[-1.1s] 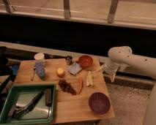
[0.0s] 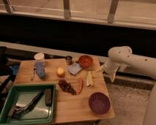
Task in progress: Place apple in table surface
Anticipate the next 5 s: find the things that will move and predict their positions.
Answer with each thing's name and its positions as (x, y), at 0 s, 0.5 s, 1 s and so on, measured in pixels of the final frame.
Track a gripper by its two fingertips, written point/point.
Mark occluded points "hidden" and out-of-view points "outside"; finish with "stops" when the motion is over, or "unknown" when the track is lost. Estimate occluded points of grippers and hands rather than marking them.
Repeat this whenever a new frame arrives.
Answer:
robot's right gripper: (98, 72)/(113, 81) (98, 72)/(113, 81) (98, 72)/(113, 80) (90, 68)/(105, 75) (72, 65)/(88, 70) (63, 65)/(80, 68) (63, 64)/(79, 69) (58, 64)/(72, 70) (55, 65)/(69, 70) (53, 66)/(66, 71) (51, 68)/(64, 73)

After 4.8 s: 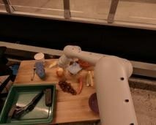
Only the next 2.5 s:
yellow-orange apple: (60, 72) (58, 72) (57, 72) (57, 71) (58, 67) (57, 68)
robot's right gripper: (52, 68)/(65, 72) (51, 69)/(64, 73) (56, 71)/(60, 73) (57, 71)/(60, 72) (58, 67)/(62, 68) (58, 69)/(62, 70)

